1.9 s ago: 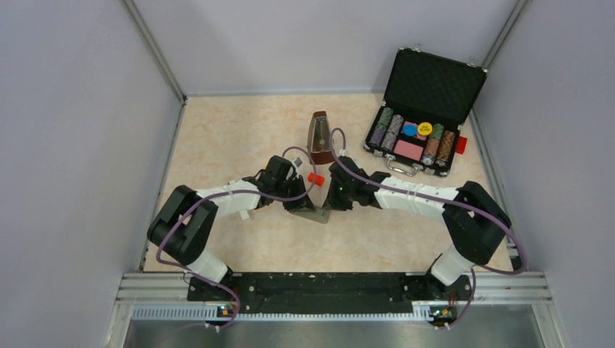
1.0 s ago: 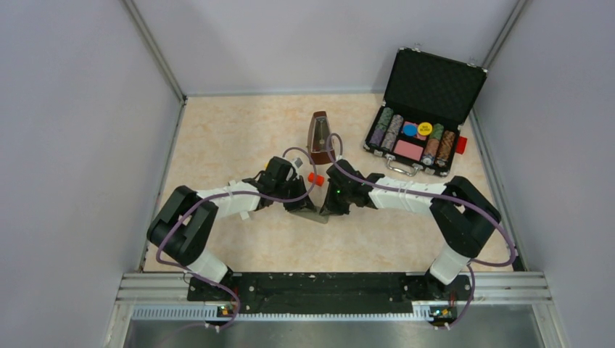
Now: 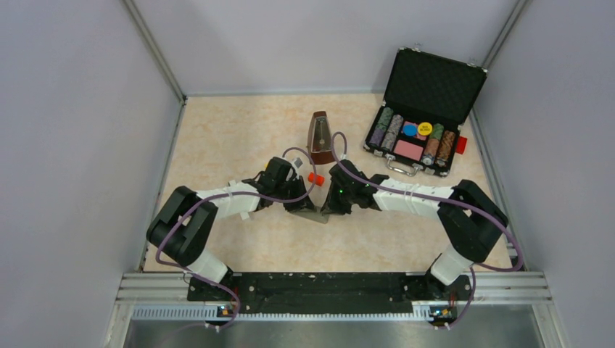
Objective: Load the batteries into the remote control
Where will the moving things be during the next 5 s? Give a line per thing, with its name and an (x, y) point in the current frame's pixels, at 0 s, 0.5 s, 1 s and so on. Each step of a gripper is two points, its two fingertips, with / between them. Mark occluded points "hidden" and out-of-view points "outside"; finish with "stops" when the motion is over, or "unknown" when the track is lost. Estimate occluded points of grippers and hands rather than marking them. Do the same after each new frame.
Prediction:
robot's left gripper: (314, 210)/(315, 209) (314, 209)/(315, 209) (314, 210)/(315, 209) (316, 211)/(316, 211) (316, 211)/(317, 211) (302, 205)/(309, 203) (300, 204)/(306, 203) (306, 200)/(309, 200) (300, 198)/(305, 198) (283, 183)/(289, 181) (265, 186)/(277, 180)
robot's right gripper: (322, 211)/(323, 211) (323, 214)/(324, 214) (322, 214)/(322, 214) (321, 215)/(321, 215) (321, 215)/(321, 215) (320, 215)/(320, 215) (320, 215)/(320, 215) (319, 216)/(319, 216) (318, 214)/(319, 214) (315, 203)/(324, 205) (310, 203)/(322, 192)

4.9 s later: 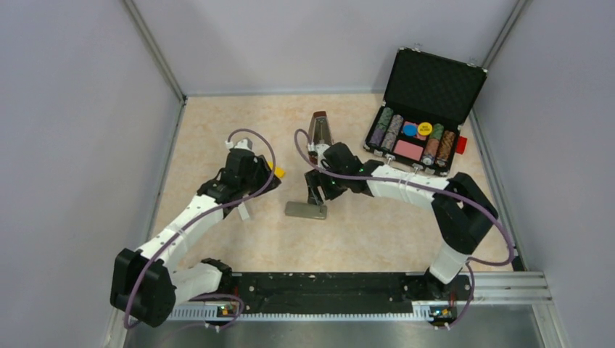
grey remote control: (306, 211) (309, 208) (312, 205) stops
robot's left gripper: (268, 185)/(279, 180) (253, 191)/(270, 180) (250, 201)/(264, 186) (267, 202)/(278, 188) (280, 200)/(293, 188) (293, 196)/(304, 186) (296, 198)/(306, 188) (298, 195)/(308, 187) (303, 198)/(312, 191) (307, 203)/(314, 198) (309, 207)/(315, 204)
robot's right gripper: (309, 202)/(323, 194) (313, 223)/(319, 207) (311, 218)/(317, 208) (312, 212)/(325, 208) (312, 204)/(326, 201) (314, 200)/(316, 199) (313, 200)/(314, 200) (315, 199)/(317, 199) (322, 206)/(323, 205) (320, 204)/(320, 204) (318, 202)/(318, 202)

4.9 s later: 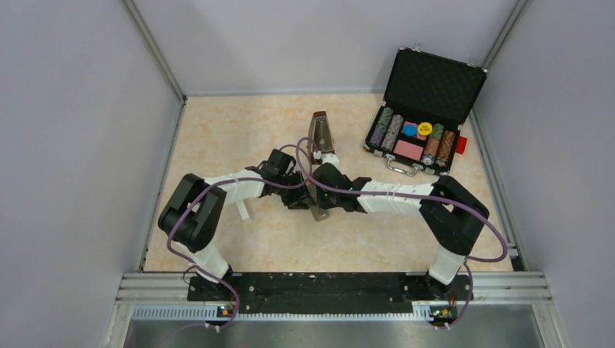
robot's right gripper: (319, 202)/(319, 202) (320, 203)/(320, 203) (318, 208)/(318, 208) (318, 206)/(318, 206) (322, 215)/(325, 216) (317, 213)/(319, 214) (318, 212)/(322, 214) (320, 213)/(320, 213) (316, 213)/(316, 214) (324, 202)/(327, 204) (321, 204)/(324, 207)

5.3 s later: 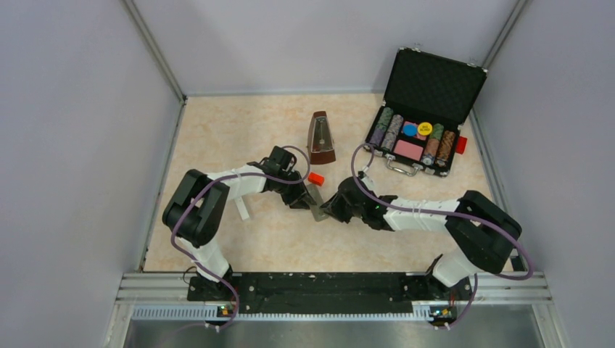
robot's left gripper: (310, 209)/(314, 206) (310, 209)/(314, 206) (309, 209)/(314, 206) (310, 209)/(314, 206) (310, 209)/(314, 206) (309, 207)/(314, 204) (309, 205)/(314, 203) (309, 206)/(314, 204) (299, 194)/(308, 190) (267, 191)/(280, 181) (263, 197)/(283, 184)
robot's right gripper: (321, 207)/(324, 210) (321, 209)/(323, 211) (322, 212)/(322, 212) (322, 212)/(322, 212) (321, 212)/(321, 212) (321, 211)/(321, 211) (320, 211)/(320, 211) (324, 197)/(331, 201) (320, 200)/(342, 202) (308, 209)/(326, 205) (319, 215)/(330, 209)

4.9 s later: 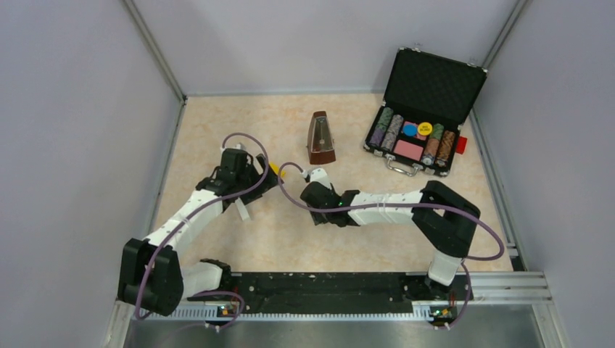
grey remote control: hidden hidden (304, 200) (304, 205) (303, 209) (306, 208) (311, 195) (311, 183) (310, 180) stops
robot's left gripper: (262, 194)/(281, 182) (286, 196)/(299, 186) (296, 191)/(303, 182) (302, 198)/(305, 191) (304, 204)/(306, 200) (305, 207)/(306, 204) (305, 187)/(306, 185) (305, 177)/(305, 174) stops
robot's right gripper: (317, 213)/(328, 208) (317, 212)/(326, 204) (314, 212)/(322, 202) (317, 215)/(322, 203) (316, 217)/(320, 204) (317, 220)/(322, 207) (329, 181)/(348, 173) (327, 184)/(341, 188) (324, 174)/(333, 180) (322, 174)/(324, 176) (319, 174)/(326, 179)

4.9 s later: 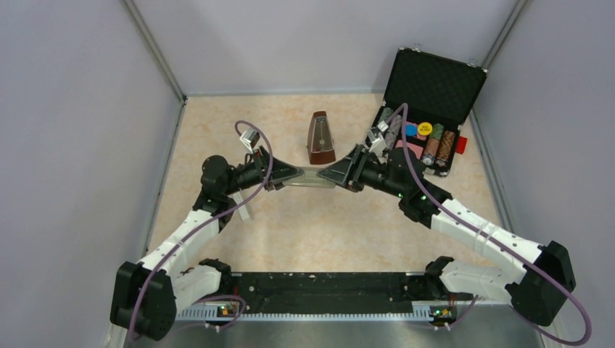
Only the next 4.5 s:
grey remote control: (308, 177) (309, 181) (309, 184) (308, 185) (306, 184) (305, 186) stops
robot's left gripper: (303, 173)/(302, 169) (303, 177)/(304, 175) (303, 180)/(304, 177) (303, 180)/(304, 178) (301, 179)/(303, 176) (300, 185)/(303, 182) stops
robot's right gripper: (318, 172)/(324, 176) (328, 175)/(341, 180) (327, 179)/(334, 182) (326, 183)/(328, 184) (324, 183)/(324, 183) (319, 180)/(319, 180) (323, 184)/(323, 184) (327, 188)/(327, 188) stops

